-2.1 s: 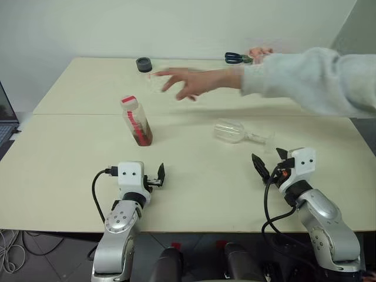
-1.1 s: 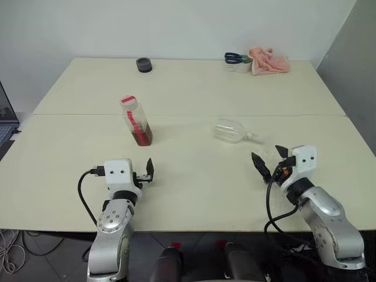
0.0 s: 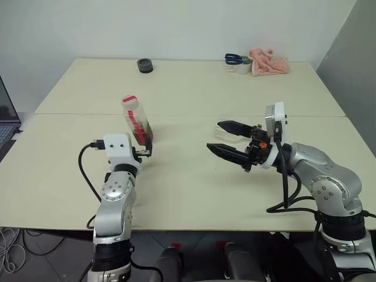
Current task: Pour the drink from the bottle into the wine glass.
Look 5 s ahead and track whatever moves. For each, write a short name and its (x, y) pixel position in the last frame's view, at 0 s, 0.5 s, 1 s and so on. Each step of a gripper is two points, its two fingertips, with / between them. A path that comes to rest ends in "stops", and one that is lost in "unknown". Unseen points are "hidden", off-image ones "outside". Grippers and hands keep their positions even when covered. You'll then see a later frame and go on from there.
clear drink bottle with red tape: (137, 122) (137, 122) (137, 122) (148, 122) (174, 127) (196, 132) (199, 132) (199, 133) (200, 140) (199, 147) (198, 139)
white bottle cap with red stripe: (130, 101) (130, 101) (130, 101) (141, 101) (171, 105) (195, 110) (200, 110) (200, 110) (199, 111) (197, 120) (194, 114)
left gripper: (119, 136)/(147, 134) (121, 125)/(149, 123) (123, 119)/(151, 117) (135, 117)/(159, 117) (164, 120)/(184, 124) (188, 123)/(207, 131) (191, 124)/(211, 132) (194, 124)/(213, 133) (205, 131)/(216, 146) (205, 137)/(216, 154) (196, 130)/(213, 142)
right gripper: (207, 145)/(217, 123) (207, 140)/(219, 121) (207, 139)/(220, 119) (202, 128)/(219, 110) (196, 113)/(216, 98) (189, 110)/(210, 95) (186, 113)/(204, 99) (188, 109)/(198, 100) (185, 118)/(186, 101) (201, 132)/(204, 108) (193, 123)/(208, 99)

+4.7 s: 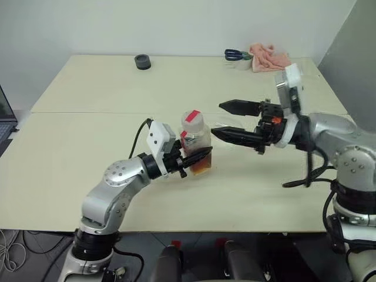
clear drink bottle with red tape: (196, 145) (200, 136) (201, 135) (199, 146) (197, 151) (197, 145) (198, 142) (199, 141) stops
white bottle cap with red stripe: (193, 119) (196, 110) (198, 109) (196, 118) (193, 122) (193, 119) (196, 117) (197, 116) stops
left gripper: (198, 134)/(213, 147) (194, 127)/(213, 138) (196, 127)/(215, 137) (204, 138)/(216, 156) (205, 143)/(215, 161) (197, 136)/(213, 149) (195, 132)/(213, 144) (196, 131)/(214, 142) stops
right gripper: (211, 130)/(219, 105) (180, 118)/(201, 95) (183, 113)/(198, 98) (185, 125)/(187, 108) (204, 132)/(203, 108) (198, 126)/(209, 100) (189, 123)/(206, 98) (193, 123)/(210, 99) (197, 123)/(214, 99) (198, 126)/(214, 102) (192, 126)/(207, 102)

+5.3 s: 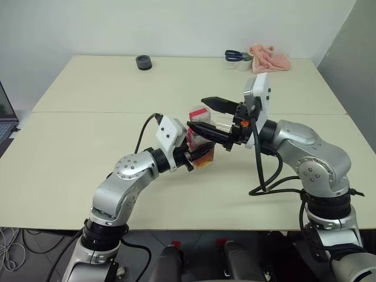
clear drink bottle with red tape: (200, 139) (199, 139) (198, 148) (196, 158) (198, 151) (201, 148) (188, 134) (151, 107) (128, 110) (126, 120) (127, 120)
white bottle cap with red stripe: (199, 115) (199, 114) (202, 111) (235, 89) (285, 139) (298, 160) hidden hidden hidden hidden hidden
left gripper: (197, 130)/(216, 141) (197, 131)/(215, 142) (200, 139)/(215, 153) (200, 150)/(212, 165) (202, 142)/(214, 156) (204, 139)/(216, 153) (186, 127)/(203, 138) (143, 102)/(163, 106) (118, 105)/(138, 106) (117, 123)/(140, 125) (119, 137)/(146, 141)
right gripper: (187, 122)/(201, 100) (188, 119)/(196, 105) (193, 118)/(197, 101) (224, 94)/(233, 79) (276, 138)/(292, 133) (284, 153)/(307, 151) (265, 138)/(288, 128) (230, 133)/(246, 113) (213, 137)/(224, 113) (212, 140)/(224, 116) (214, 145)/(226, 123)

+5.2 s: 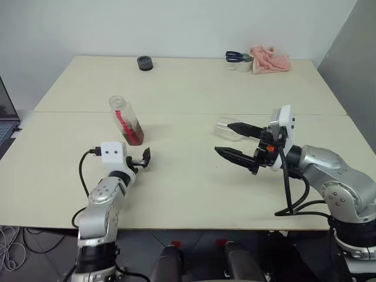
clear drink bottle with red tape: (127, 120) (126, 121) (125, 121) (126, 121) (124, 121) (117, 123) (122, 123) (126, 125) (120, 127) (116, 127) (116, 127)
white bottle cap with red stripe: hidden hidden hidden hidden (300, 160) (291, 157) (295, 160) (297, 163) (292, 161) stops
clear wine glass: (241, 132) (241, 132) (241, 132) (242, 131) (238, 130) (206, 118) (197, 115) (207, 123) (196, 119) (184, 115) (184, 117)
left gripper: (120, 143)/(149, 147) (146, 151)/(169, 164) (178, 155)/(194, 178) (191, 158)/(204, 184) (189, 164)/(202, 190) (176, 172)/(195, 193) (169, 173)/(193, 190) (164, 170)/(190, 186) (145, 167)/(173, 178) (133, 165)/(162, 173) (131, 165)/(161, 171)
right gripper: (214, 147)/(227, 125) (230, 149)/(241, 127) (242, 147)/(250, 125) (249, 142)/(254, 127) (248, 137)/(250, 130) (209, 127)/(214, 122) (194, 126)/(202, 123) (200, 133)/(209, 130) (188, 130)/(197, 127) (179, 128)/(189, 124) (180, 135)/(194, 126)

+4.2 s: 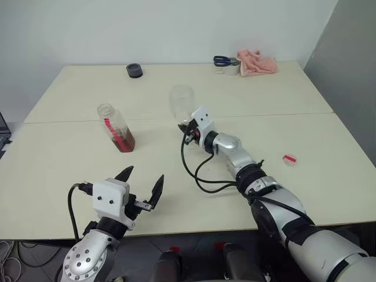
clear drink bottle with red tape: (116, 127) (116, 127) (116, 127) (118, 126) (116, 125) (119, 124) (119, 124) (120, 122) (123, 116) (134, 83) (155, 69)
white bottle cap with red stripe: (290, 160) (290, 160) (291, 159) (292, 160) hidden hidden hidden (298, 161) hidden hidden hidden
clear wine glass: (184, 113) (184, 116) (184, 118) (185, 120) (184, 119) (187, 119) (188, 119) (190, 118) stops
left gripper: (134, 166)/(163, 174) (132, 165)/(162, 172) (130, 165)/(160, 171) (118, 163)/(149, 166) (98, 151)/(129, 150) (98, 138)/(128, 140) (104, 130)/(132, 135) (114, 120)/(138, 125) (119, 112)/(138, 117) (127, 80)/(146, 88) (150, 59)/(164, 78)
right gripper: (178, 125)/(187, 122) (179, 131)/(191, 124) (181, 138)/(195, 127) (198, 147)/(211, 131) (215, 158)/(223, 132) (208, 150)/(217, 126) (208, 146)/(218, 122) (207, 140)/(218, 116) (212, 139)/(225, 117) (218, 119)/(237, 97) (214, 116)/(235, 94)

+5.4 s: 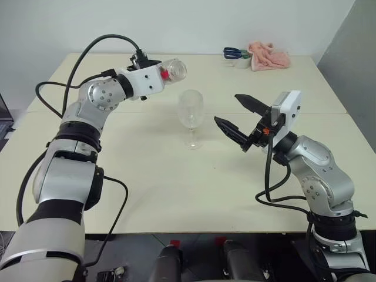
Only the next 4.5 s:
clear drink bottle with red tape: (157, 74) (158, 73) (159, 73) (159, 72) (157, 73) (154, 68) (153, 67) (159, 66) (143, 57) (121, 99)
left gripper: (161, 61)/(161, 80) (161, 59)/(159, 80) (162, 58)/(158, 80) (163, 55)/(156, 79) (160, 57)/(154, 81) (157, 52)/(151, 76) (156, 51)/(151, 75) (161, 50)/(158, 75) (137, 56)/(155, 66) (114, 99)/(135, 101)
right gripper: (214, 117)/(234, 95) (214, 117)/(234, 95) (213, 117)/(234, 95) (213, 117)/(234, 95) (213, 117)/(234, 95) (214, 118)/(234, 96) (214, 118)/(235, 96) (214, 119)/(235, 97) (214, 139)/(232, 113) (214, 163)/(226, 133)

